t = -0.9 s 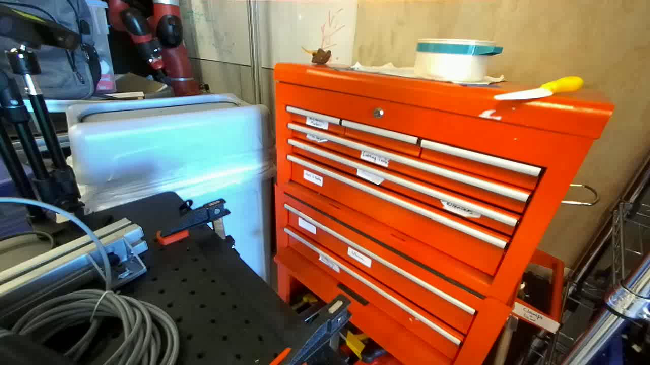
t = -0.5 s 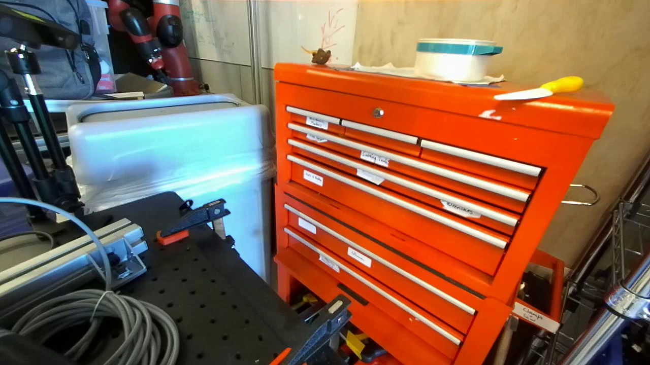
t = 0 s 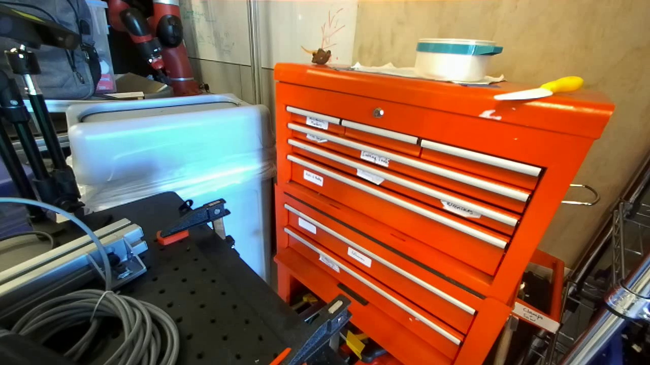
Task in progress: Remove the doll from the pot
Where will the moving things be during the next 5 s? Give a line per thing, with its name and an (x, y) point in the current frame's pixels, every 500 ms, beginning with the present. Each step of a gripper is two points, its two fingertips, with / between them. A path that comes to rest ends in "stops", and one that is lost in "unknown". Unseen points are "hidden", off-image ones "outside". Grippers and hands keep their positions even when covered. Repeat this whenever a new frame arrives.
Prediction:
black robot gripper: outside outside outside outside (487, 11)/(509, 9) (475, 16)/(489, 18) (463, 38)/(471, 45) (445, 58)/(450, 65) (449, 62)/(455, 69) (449, 60)/(455, 66) (441, 58)/(446, 63)

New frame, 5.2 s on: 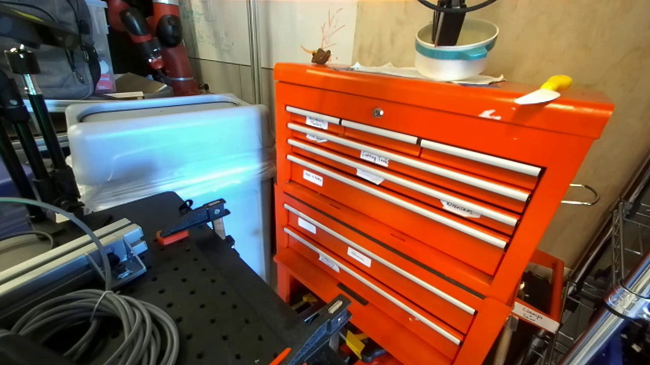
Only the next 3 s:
small white patterned doll: hidden hidden (445, 27) (421, 6) (372, 13) (352, 58) (353, 59)
white pot with teal band: (455, 50) (442, 59) stops
black robot gripper: (437, 57)/(441, 62) (423, 47)/(427, 50) (428, 29)/(433, 32) (407, 11)/(413, 14) (361, 16)/(367, 19) (344, 59)/(350, 63) (344, 59)/(359, 64)

